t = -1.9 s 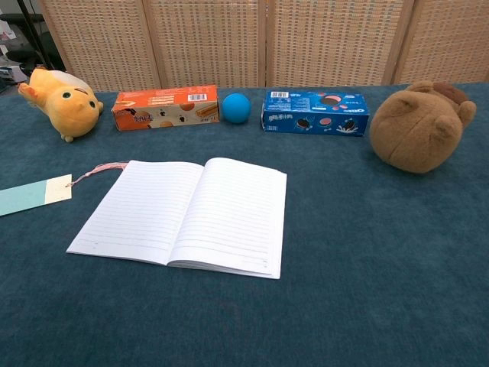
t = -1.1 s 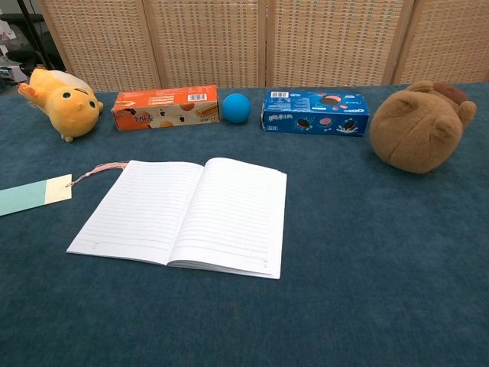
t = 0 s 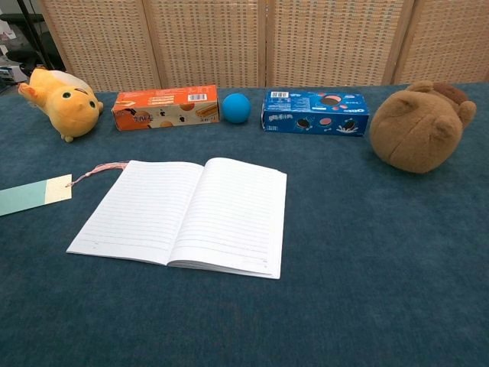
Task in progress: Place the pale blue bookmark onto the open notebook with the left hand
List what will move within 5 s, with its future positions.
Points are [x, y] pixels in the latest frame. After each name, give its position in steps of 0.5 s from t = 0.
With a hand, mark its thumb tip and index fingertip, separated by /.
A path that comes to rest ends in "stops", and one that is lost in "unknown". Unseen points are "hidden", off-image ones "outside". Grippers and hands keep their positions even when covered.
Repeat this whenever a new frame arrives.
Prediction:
pale blue bookmark with pink tassel: [14, 200] [14, 200] [14, 200] [11, 192] [5, 156] [14, 121] [6, 206] [81, 226] [142, 205] [160, 209] [182, 220]
left robot hand: outside outside outside outside outside outside outside [66, 198]/[121, 183] [115, 178]/[164, 167] [146, 178]/[192, 177] [159, 177]/[237, 169]

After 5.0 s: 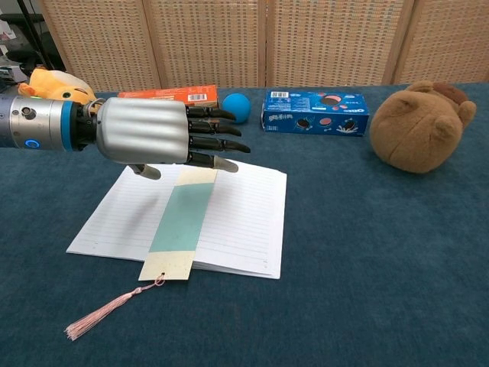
pale blue bookmark with pink tassel: [182, 220] [182, 220] [182, 220] [182, 220] [180, 222] [171, 217] [163, 209] [159, 216] stops
left robot hand: [159, 177]/[237, 169] [115, 187]/[183, 197] [101, 198]/[161, 218] [113, 209]/[168, 230] [121, 221]/[172, 241] [114, 218]/[165, 237] [107, 210]/[158, 228] [102, 218]/[154, 239] [100, 200]/[152, 218] [48, 258]/[149, 200] [61, 217]/[141, 203]

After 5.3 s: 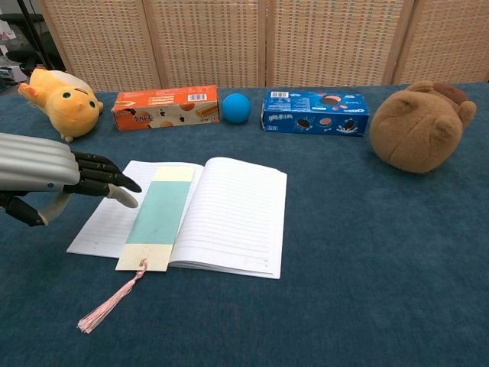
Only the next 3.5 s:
pale blue bookmark with pink tassel: [159, 216] [159, 216] [160, 215] [165, 214] [167, 210] [159, 209] [163, 211] [163, 212]
left robot hand: [69, 193]/[136, 206] [96, 202]/[157, 214] [100, 199]/[159, 210] [105, 203]/[163, 212] [105, 199]/[165, 208] [96, 196]/[156, 206] [102, 200]/[161, 208] [102, 200]/[162, 209]

